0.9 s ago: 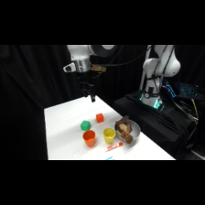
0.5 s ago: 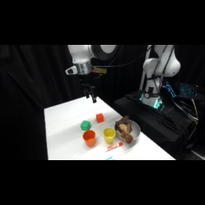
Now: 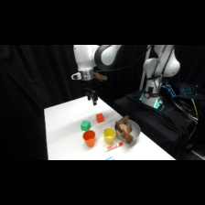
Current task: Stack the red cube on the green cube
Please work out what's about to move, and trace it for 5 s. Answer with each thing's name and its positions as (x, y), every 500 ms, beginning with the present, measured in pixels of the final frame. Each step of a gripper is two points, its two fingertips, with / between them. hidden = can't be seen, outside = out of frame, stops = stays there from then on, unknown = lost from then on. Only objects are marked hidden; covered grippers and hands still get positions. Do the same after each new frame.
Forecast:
red cube: (100, 118) (100, 118) (100, 118) (100, 118) (100, 118) (100, 118) (100, 118) (99, 117) (99, 113) (93, 109) (88, 111)
gripper: (90, 100)/(95, 104) (92, 102)/(97, 107) (94, 106)/(99, 112) (95, 109)/(99, 115) (97, 112)/(101, 118) (97, 114)/(101, 119) (98, 116)/(101, 121) (98, 116)/(99, 120) (98, 112)/(100, 115) (92, 108)/(94, 112) (87, 110)/(88, 114)

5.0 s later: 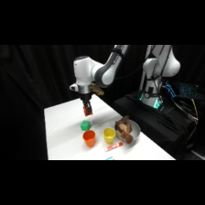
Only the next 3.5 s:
red cube: (88, 111) (85, 116) (85, 119) (85, 121) stops
gripper: (87, 110)/(88, 114) (84, 115)/(86, 119) (84, 118)/(85, 122) (84, 120)/(86, 124) (83, 118)/(86, 125) (83, 115)/(86, 123) (84, 106)/(87, 113) (85, 97)/(89, 102)

